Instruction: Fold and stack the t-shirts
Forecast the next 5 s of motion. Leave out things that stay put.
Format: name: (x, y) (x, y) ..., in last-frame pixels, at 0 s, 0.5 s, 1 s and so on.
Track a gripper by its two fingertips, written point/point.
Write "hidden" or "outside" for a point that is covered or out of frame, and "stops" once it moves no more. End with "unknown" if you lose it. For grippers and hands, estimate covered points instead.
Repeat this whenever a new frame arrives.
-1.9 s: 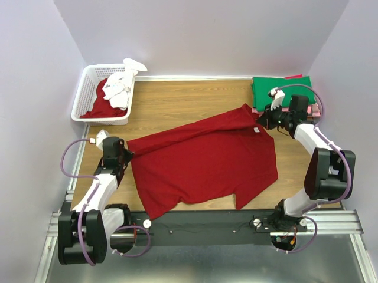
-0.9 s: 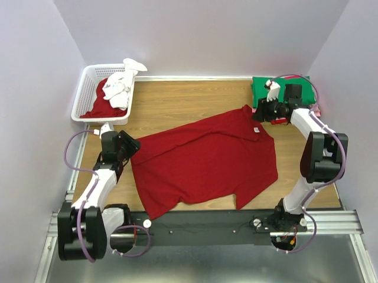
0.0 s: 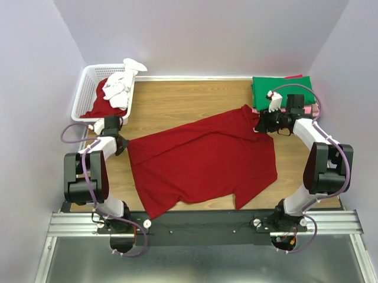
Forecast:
dark red t-shirt: (204, 161) (204, 161) (204, 161) (203, 160) (193, 159) stops
robot's left gripper: (122, 148)/(122, 148) (112, 156)/(112, 156) (126, 155)/(131, 150) (132, 152)/(132, 152) (120, 153)/(122, 152) (114, 139)/(121, 135) (121, 148)/(125, 145) (122, 153)/(124, 151) stops
robot's right gripper: (255, 129)/(262, 126) (250, 122)/(256, 120) (248, 121)/(254, 118) (247, 122)/(254, 119) (246, 120)/(252, 118) (225, 106)/(232, 103) (226, 108)/(233, 104) (231, 108)/(238, 104) (235, 107)/(238, 106) (236, 106)/(236, 106) (242, 99)/(242, 99)

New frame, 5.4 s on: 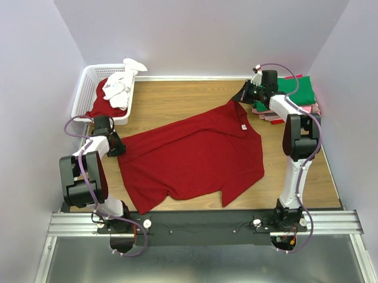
dark red t-shirt: (192, 157) (193, 156) (192, 157) (192, 157) (192, 157) (192, 157) (192, 157) (192, 157) (195, 155) (202, 146) (202, 146)
robot's left gripper: (122, 152)/(124, 151) (122, 152)/(124, 151) (122, 152)/(124, 151) (115, 139)/(125, 134) (116, 127)/(129, 123) (119, 128)/(133, 125) (121, 130)/(134, 128) (121, 130)/(134, 127) (121, 130)/(134, 127) (122, 129)/(135, 127) (150, 142)/(160, 141)
robot's right gripper: (232, 99)/(232, 99) (240, 96)/(240, 96) (248, 93)/(249, 93) (240, 101)/(244, 101) (236, 102)/(243, 99) (229, 103)/(233, 102) (228, 104)/(232, 102) (232, 104)/(232, 104) (235, 98)/(235, 98) (238, 89)/(238, 89) (228, 94)/(242, 90)

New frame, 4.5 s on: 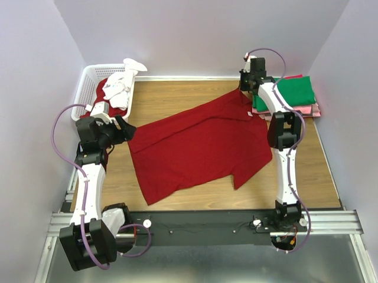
robot's left gripper: (122, 129)/(135, 127) (147, 140)/(157, 139) (158, 161)/(167, 159) (149, 134)/(160, 134) (147, 133)/(159, 134) (145, 130)/(157, 132) stops
robot's right gripper: (238, 88)/(238, 88) (229, 93)/(243, 90) (227, 113)/(237, 104) (232, 119)/(242, 112) (229, 115)/(238, 109) (216, 105)/(223, 100) (219, 110)/(220, 110) (221, 107)/(221, 106) (225, 132)/(226, 131) (224, 120)/(228, 112) (218, 125)/(220, 121)

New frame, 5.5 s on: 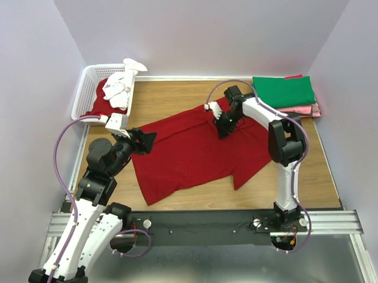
robot's left gripper: (143, 130)/(156, 132) (143, 132)/(160, 134) (172, 177)/(180, 174) (176, 166)/(185, 164) (174, 163)/(183, 163) (172, 163)/(181, 163) (172, 163)/(181, 163) (172, 163)/(180, 163) stops
robot's right gripper: (219, 138)/(220, 137) (218, 134)/(224, 121) (235, 175)/(237, 159) (250, 183)/(253, 169) (250, 173)/(250, 172) (247, 177)/(248, 165) (248, 178)/(248, 172) (243, 163)/(243, 163) (231, 134)/(236, 127) (236, 157)/(239, 151) (240, 165)/(243, 158)

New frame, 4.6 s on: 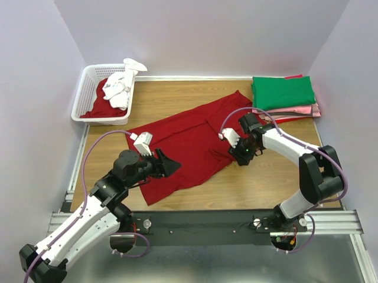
robot's left gripper: (172, 164)/(181, 164) (172, 166)/(181, 166) (172, 166)/(181, 166) (173, 166)/(181, 166) (173, 166)/(182, 166) (173, 166)/(182, 166) (173, 166)/(182, 166) (173, 166)/(182, 166) (173, 167)/(182, 167) (174, 172)/(182, 171) (173, 177)/(181, 172)
robot's right gripper: (239, 164)/(242, 158) (240, 163)/(243, 157) (237, 153)/(239, 151) (236, 145)/(236, 145) (233, 140)/(233, 140) (228, 136)/(231, 132) (229, 138)/(232, 133) (226, 143)/(229, 138) (230, 140)/(230, 140) (249, 154)/(249, 154) (265, 167)/(265, 167)

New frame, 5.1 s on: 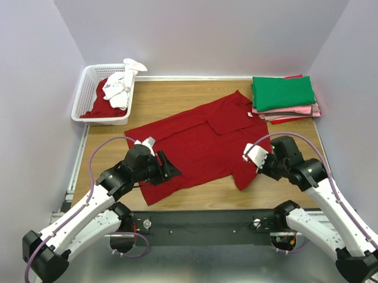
robot's left gripper: (172, 178)/(181, 173) (165, 194)/(173, 188) (160, 200)/(168, 194) (160, 192)/(167, 188) (167, 174)/(179, 170) (183, 132)/(195, 144) (159, 185)/(158, 198) (162, 193)/(160, 198) (166, 194)/(164, 201) (166, 194)/(165, 199) (170, 192)/(170, 192)
robot's right gripper: (266, 168)/(266, 168) (268, 170)/(268, 170) (266, 169)/(266, 169) (265, 168)/(265, 168) (269, 165)/(269, 165) (266, 162)/(266, 162) (262, 160)/(262, 160) (259, 159)/(259, 159) (258, 159)/(258, 159) (258, 156)/(258, 156) (258, 150)/(258, 150)

